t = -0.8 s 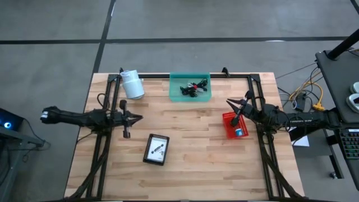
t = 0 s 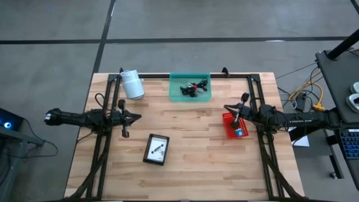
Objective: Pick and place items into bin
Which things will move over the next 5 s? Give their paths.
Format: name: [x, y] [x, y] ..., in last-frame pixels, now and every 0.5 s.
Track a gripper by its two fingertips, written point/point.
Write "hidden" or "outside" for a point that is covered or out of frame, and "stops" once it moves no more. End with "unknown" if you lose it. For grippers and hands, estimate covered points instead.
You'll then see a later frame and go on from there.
robot's right gripper: [224, 105]/[224, 105] [222, 115]/[222, 115] [227, 113]/[227, 113] stops

